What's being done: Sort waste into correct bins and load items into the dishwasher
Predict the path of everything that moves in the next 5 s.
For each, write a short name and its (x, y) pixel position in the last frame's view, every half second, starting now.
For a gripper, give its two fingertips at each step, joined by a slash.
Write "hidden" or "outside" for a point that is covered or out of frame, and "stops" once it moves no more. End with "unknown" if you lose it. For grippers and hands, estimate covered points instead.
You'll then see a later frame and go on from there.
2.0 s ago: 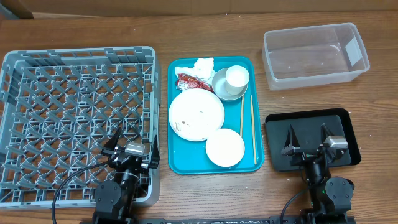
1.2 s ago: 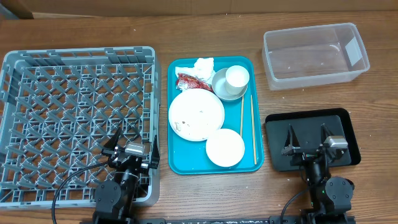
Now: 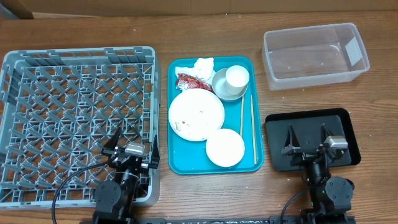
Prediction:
robot's left gripper: (121, 129)/(155, 136) (121, 129)/(155, 136) (121, 129)/(155, 136) (121, 129)/(155, 136) (124, 121)/(162, 134) (134, 96)/(170, 118) (150, 53)/(180, 63) (83, 59)/(115, 46) (81, 57)/(113, 44) stops
robot's right gripper: (290, 125)/(322, 125) (290, 125)/(322, 125) (290, 125)/(322, 125) (290, 125)/(322, 125) (290, 125)/(322, 125) (290, 125)/(322, 125) (290, 125)/(322, 125) (290, 125)/(322, 125) (292, 122)/(323, 120) (325, 143)/(360, 126) (347, 71)/(389, 63)

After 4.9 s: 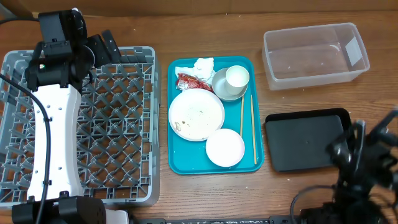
red wrapper: (193, 83) (193, 83) (193, 83) (193, 83) (193, 83) (193, 83) (193, 83) (191, 82) (239, 52) (299, 15) (297, 34)
robot's right gripper: (361, 110)/outside (253, 22)/(276, 2) (208, 25)/(237, 18) (178, 35)/(207, 22) (180, 62)/(197, 53) (175, 87)/(189, 75) (185, 80)/(194, 72) (186, 75)/(186, 75) (199, 24)/(199, 24) (320, 6)/(320, 6) (309, 11)/(321, 39)

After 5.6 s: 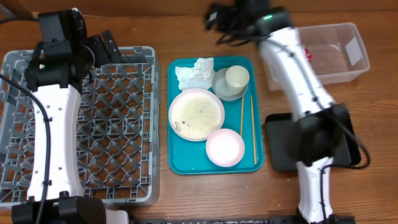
small crumpled white tissue: (203, 68) (203, 68) hidden hidden (203, 67) (204, 58) (252, 58) (312, 60) stops
white paper napkin: (195, 76) (195, 76) (195, 76) (195, 76) (195, 76) (195, 76) (195, 76) (195, 76) (195, 76) (195, 76) (211, 63)
robot's right gripper: (200, 23)/(228, 28) (184, 55)/(209, 53) (190, 67)/(209, 66) (200, 69)/(202, 69) (201, 57)/(201, 57) (205, 37)/(205, 37) (288, 7)/(288, 7) (294, 10)/(317, 31) (212, 29)/(240, 32) (174, 66)/(200, 60) (181, 77)/(200, 72)

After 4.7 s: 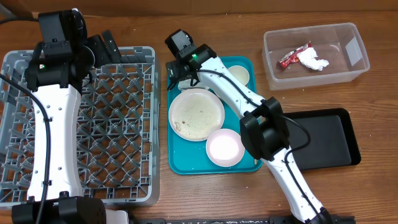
white paper napkin: (195, 76) (222, 55) (250, 34) (287, 21) (308, 54) (309, 60) stops
robot's left gripper: (81, 57)/(113, 44) (81, 57)/(113, 44) (81, 57)/(113, 44) (81, 57)/(113, 44) (81, 57)/(113, 44) (81, 57)/(113, 44) (81, 57)/(113, 44) (81, 57)/(113, 44) (97, 54)/(124, 37) (184, 43)/(212, 45) (221, 62)/(248, 76)
robot's right gripper: (176, 73)/(200, 67) (187, 75)/(195, 73) (202, 42)/(205, 42) (307, 9)/(311, 13) (298, 19)/(315, 43) (235, 28)/(263, 38) (191, 55)/(221, 50) (293, 9)/(322, 28) (354, 10)/(376, 37) (360, 11)/(382, 39) (360, 11)/(382, 38)

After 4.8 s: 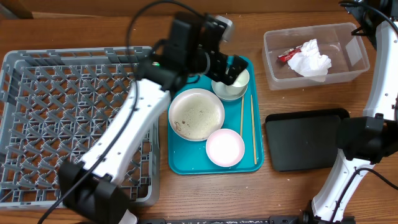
white cup: (237, 79) (237, 79) hidden hidden hidden (149, 37) (124, 68) (109, 86) (111, 90) (109, 97) (104, 109)
robot's left gripper: (221, 53)/(248, 66) (226, 70)/(244, 83) (238, 82)/(250, 96) (241, 89)/(245, 93) (242, 80)/(242, 80) (151, 31)/(151, 31) (114, 59)/(114, 59) (97, 77)/(97, 77) (98, 81)/(98, 81) (97, 83)/(97, 82) (97, 107)/(98, 102)

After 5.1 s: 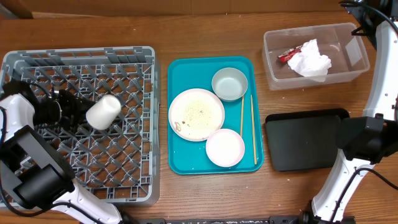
white cup: (103, 112) (100, 121) hidden hidden hidden (101, 121) stops
robot's left gripper: (95, 108)/(95, 104) (69, 99)/(71, 96) (131, 79)/(131, 79) (221, 64)/(232, 71) (239, 89)/(245, 96) (239, 88)/(242, 91) (242, 82)/(249, 88) (244, 99)/(252, 106) (243, 104)/(247, 108) (249, 95)/(249, 95) (203, 58)/(203, 58)

